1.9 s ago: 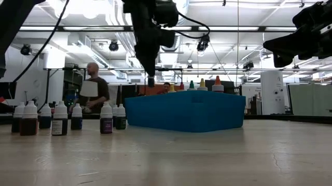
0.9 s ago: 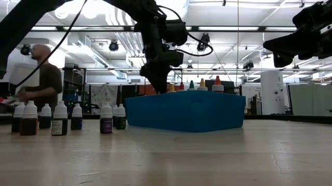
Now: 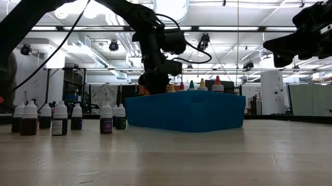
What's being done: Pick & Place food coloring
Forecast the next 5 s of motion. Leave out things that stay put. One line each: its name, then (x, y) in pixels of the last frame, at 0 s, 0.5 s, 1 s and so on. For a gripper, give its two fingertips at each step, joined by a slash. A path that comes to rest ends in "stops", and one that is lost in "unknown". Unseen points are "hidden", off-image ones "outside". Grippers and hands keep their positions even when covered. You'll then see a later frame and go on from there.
robot's left gripper: (165, 102)/(166, 101) (167, 107)/(168, 107) (167, 107)/(168, 107) (167, 107)/(168, 107) (166, 107)/(168, 107) (165, 97)/(167, 96) (162, 79)/(164, 77) (151, 69)/(152, 67) (123, 74)/(121, 73) (97, 80)/(92, 78) (90, 89)/(85, 88)

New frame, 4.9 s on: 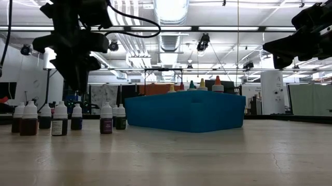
robot's left gripper: (89, 89)/(84, 88) (92, 90)/(84, 88) (89, 99)/(81, 98) (90, 108)/(82, 108) (92, 114)/(84, 115) (88, 115)/(81, 116) (87, 115)/(83, 116) (88, 115)/(85, 115) (89, 108)/(87, 108) (112, 74)/(111, 74) (145, 78)/(145, 77)

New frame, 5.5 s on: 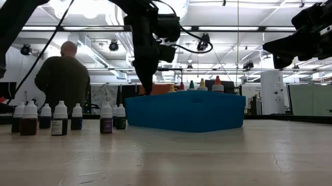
robot's left gripper: (153, 89)/(153, 89) (155, 99)/(155, 99) (159, 99)/(159, 99) (160, 103)/(160, 103) (158, 109)/(158, 109) (159, 110)/(160, 110) (160, 110)/(160, 110) (161, 109)/(161, 109) (161, 109)/(162, 109) (161, 109)/(163, 108) (158, 99)/(160, 98)

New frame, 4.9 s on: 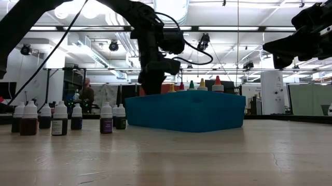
robot's left gripper: (160, 101)/(161, 100) (157, 88)/(158, 86) (153, 83)/(154, 81) (140, 77)/(138, 75) (117, 80)/(117, 77) (119, 89)/(121, 86) (122, 101)/(124, 99) (121, 109)/(124, 108) stops

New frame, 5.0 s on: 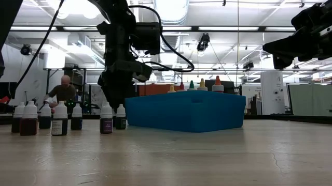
white-capped food coloring bottle: (116, 116) (116, 116) (116, 116) (116, 116) (117, 93) (129, 76) (141, 88) hidden hidden hidden hidden
robot's left gripper: (123, 110)/(125, 110) (122, 111)/(123, 110) (121, 111)/(122, 110) (121, 111)/(122, 110) (119, 90)/(119, 90) (132, 71)/(132, 70) (144, 82)/(145, 81) (149, 96)/(150, 96) (151, 107)/(152, 106) (152, 108)/(153, 108) (152, 109)/(153, 109)

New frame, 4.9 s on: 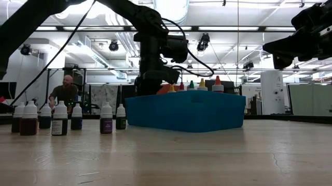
robot's left gripper: (153, 108)/(153, 108) (153, 109)/(153, 109) (151, 108)/(152, 108) (154, 96)/(156, 96) (144, 84)/(144, 83) (132, 87)/(130, 84) (129, 90)/(123, 85) (130, 99)/(123, 95) (134, 104)/(126, 101) (133, 106)/(127, 104) (131, 109)/(125, 107)

